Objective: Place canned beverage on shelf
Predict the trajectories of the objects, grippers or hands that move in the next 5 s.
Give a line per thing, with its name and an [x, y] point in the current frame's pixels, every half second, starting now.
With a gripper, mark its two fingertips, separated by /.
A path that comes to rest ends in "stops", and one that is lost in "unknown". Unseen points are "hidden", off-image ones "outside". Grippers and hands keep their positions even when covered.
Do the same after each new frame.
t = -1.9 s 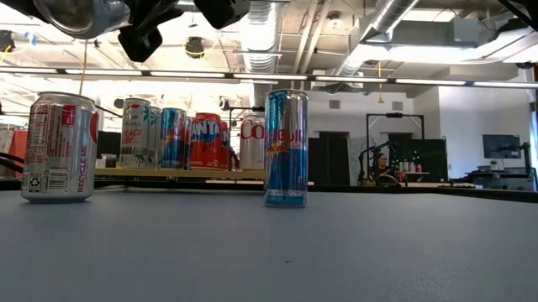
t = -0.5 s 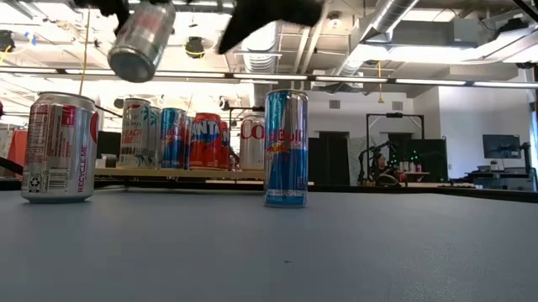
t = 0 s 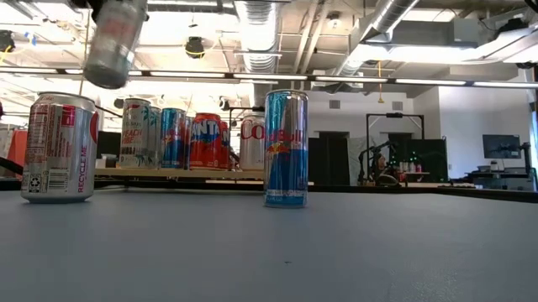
white Celsius Peach Vibe can: [115, 40] [91, 0] [112, 0] [137, 0] [148, 0] [149, 0] [148, 0] [149, 0] [161, 3] stops
robot's left gripper: [148, 14]/outside outside outside outside outside outside outside outside outside outside outside
robot's right gripper: outside outside outside outside outside outside outside outside outside stops

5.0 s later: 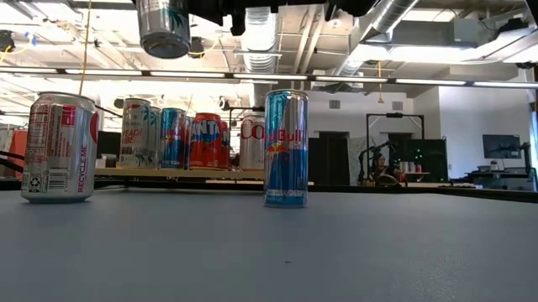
white Celsius Peach Vibe can: [162, 3] [169, 29] [177, 55] [173, 49] [173, 50] [175, 52] [174, 54] [166, 57] [148, 73] [127, 97] [107, 105]
robot's left gripper: outside outside [180, 16]/outside outside [185, 21]/outside [180, 27]/[156, 3] [178, 26]/[159, 6] [169, 29]/[151, 11] [149, 62]/[139, 55] [138, 75]/[130, 67] [116, 85]/[111, 79]
robot's right gripper: outside [157, 12]/[171, 29] [165, 45]/[180, 58] [164, 42]/[179, 55] [164, 42]/[178, 55] [166, 46]/[181, 58] [165, 47]/[181, 60] [184, 38]/[207, 58] outside/[262, 20] outside/[298, 14] [303, 14]/[297, 29]

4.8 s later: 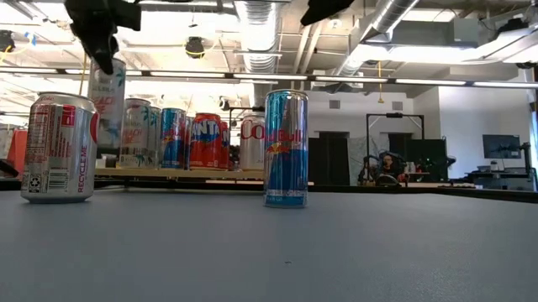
white Celsius Peach Vibe can: [105, 103] [110, 109] [113, 112] [111, 116] [111, 123] [113, 126] stops
robot's left gripper: [117, 79]/[114, 72] [122, 86]/[117, 81] [120, 88]/[116, 83] [118, 92]/[116, 87] [118, 99]/[118, 94] [122, 104]/[122, 99] [122, 105]/[123, 100] [122, 100]/[125, 95] [126, 89]/[134, 83] [111, 92]/[121, 88] [112, 98]/[123, 94]
robot's right gripper: [310, 10]/[303, 25] [299, 20]/[295, 34] [298, 26]/[294, 39] [298, 30]/[294, 41] stops

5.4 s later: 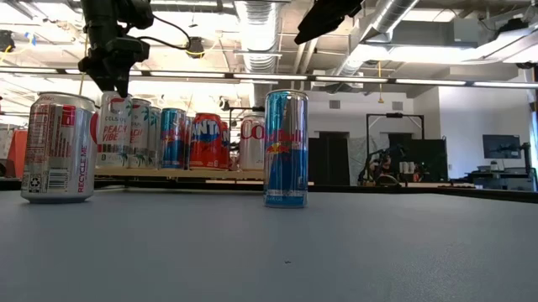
robot's left gripper: [115, 99]/[125, 96] [120, 98]/[124, 95] [122, 98]/[122, 94] [123, 98]/[120, 94] [121, 99]/[119, 96] [119, 85]/[129, 80] [115, 94]/[131, 90] [120, 95]/[136, 91] [119, 101]/[134, 98] [120, 100]/[132, 98] [127, 100]/[135, 97]

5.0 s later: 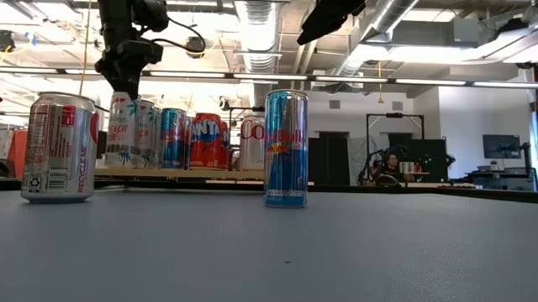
robot's left gripper: [127, 100]/[135, 97] [128, 100]/[133, 97] [125, 100]/[132, 98] [130, 75]/[139, 70] [151, 23]/outside [137, 18]/outside [141, 9]/outside [142, 13]/outside [143, 7]/outside [131, 13]/outside [124, 27]/[100, 4]
robot's right gripper: [304, 31]/[298, 43] [303, 31]/[299, 44] [303, 31]/[299, 44] [303, 31]/[298, 43] [297, 11]/[294, 30] outside/[295, 13] [286, 38]/[293, 60] [273, 80]/[286, 95] [274, 114]/[285, 123] [276, 110]/[284, 118] [276, 110]/[283, 118]

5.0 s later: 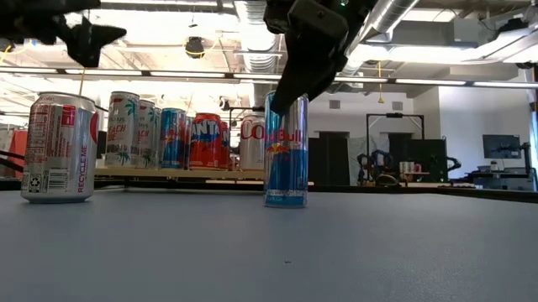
blue and silver Red Bull can: [286, 148] [270, 127] [254, 106] [232, 99] [207, 102] [182, 105] [176, 113] [185, 123] [208, 136] stops
robot's left gripper: [124, 27]/[100, 4] [127, 54]/[104, 35] [126, 62]/[102, 42] [126, 65]/[101, 46] [125, 74]/[101, 59] [126, 76]/[103, 63] stops
robot's right gripper: [276, 110]/[283, 118] [276, 110]/[283, 118] [273, 106]/[276, 111] [220, 30]/[222, 41] [193, 48]/[197, 56] [177, 79]/[181, 84] [182, 91]/[186, 93] [187, 97]/[189, 99] [203, 110]/[203, 114] [205, 104]/[200, 111] [198, 101]/[195, 108]

